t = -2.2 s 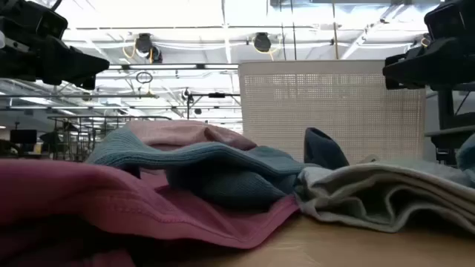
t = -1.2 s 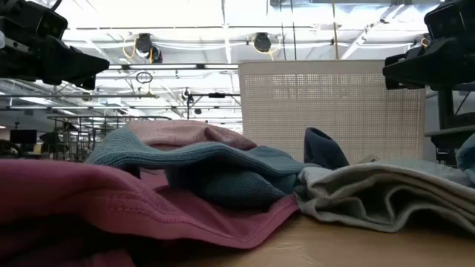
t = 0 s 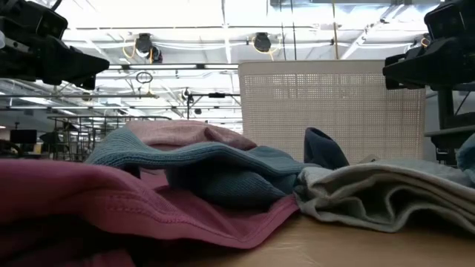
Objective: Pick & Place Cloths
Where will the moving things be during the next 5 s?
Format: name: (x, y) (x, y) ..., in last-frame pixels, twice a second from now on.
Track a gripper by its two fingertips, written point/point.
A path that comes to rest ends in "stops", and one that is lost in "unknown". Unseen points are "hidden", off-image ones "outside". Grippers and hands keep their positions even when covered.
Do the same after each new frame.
robot's left gripper: (108, 66)/(107, 65) (108, 66)/(107, 65) (108, 66)/(107, 65) (120, 46)/(119, 44) (120, 36)/(119, 34) (122, 2)/outside outside outside (191, 3)/(191, 1) (177, 46)/(178, 45) (180, 55)/(181, 53)
robot's right gripper: (390, 97)/(390, 97) (388, 85)/(387, 85) (386, 74)/(385, 74) (385, 70)/(385, 70) (385, 70)/(385, 70) (385, 70)/(385, 70) (385, 65)/(384, 65) (384, 47)/(383, 47) (384, 47)/(383, 47) (384, 47)/(383, 47) (384, 54)/(384, 54)

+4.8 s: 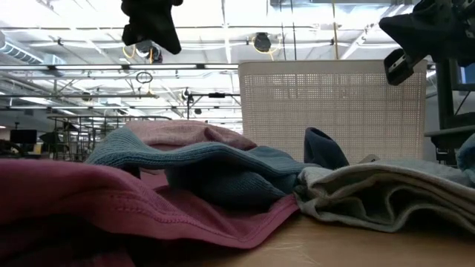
light pink cloth: (189, 145) (189, 145) (189, 145) (189, 145) (189, 145) (189, 145) (189, 146) (189, 146) (183, 142) (165, 90) (148, 43)
robot's left gripper: (180, 54)/(180, 52) (179, 58)/(186, 48) (180, 61)/(194, 40) (182, 75)/(192, 60) (183, 106)/(190, 103) (169, 140)/(177, 148) (159, 180)/(167, 192) (163, 185)/(164, 186) (157, 152)/(158, 152) (163, 55)/(163, 55) outside

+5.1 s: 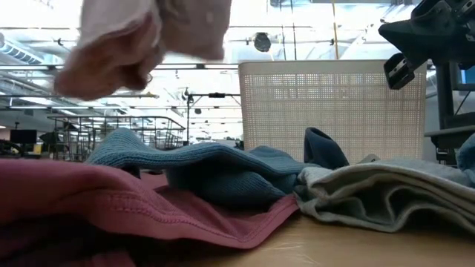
light pink cloth: (145, 33) (138, 22) (132, 10) (145, 7) (177, 13) (176, 12) (172, 14) (165, 16) (125, 10) (155, 16) (178, 17)
robot's right gripper: (383, 54)/(383, 54) (376, 28)/(376, 28) outside outside outside outside outside outside outside outside outside

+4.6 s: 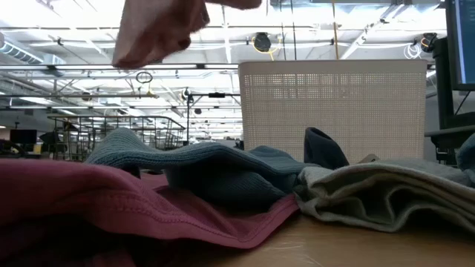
light pink cloth: (165, 18) (182, 17) (199, 16) (204, 16) (214, 15) (217, 12) (236, 9) (276, 6) (279, 22) (282, 51) (283, 72)

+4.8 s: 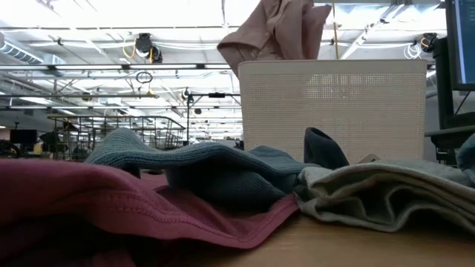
light pink cloth: (279, 67) (288, 81) (297, 94) (306, 108) (315, 120) (319, 126) (319, 130) stops
robot's left gripper: outside outside outside outside outside outside outside outside outside outside (137, 0)/outside
robot's right gripper: outside (299, 3)/(302, 3) (296, 23)/(298, 24) (318, 74)/(320, 74) (327, 108)/(334, 108) (324, 109)/(336, 107) (320, 102)/(336, 99) (315, 37)/(328, 43) outside/(326, 8) outside outside

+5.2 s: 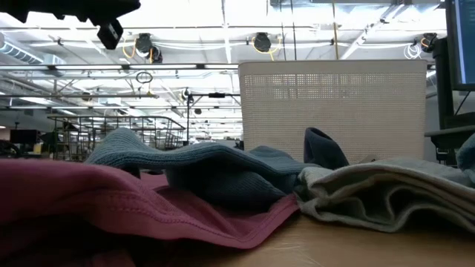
robot's left gripper: (140, 4)/(139, 2) outside outside (185, 15)/(185, 13) outside outside outside outside outside (265, 34)/(274, 18) (244, 68)/(279, 11)

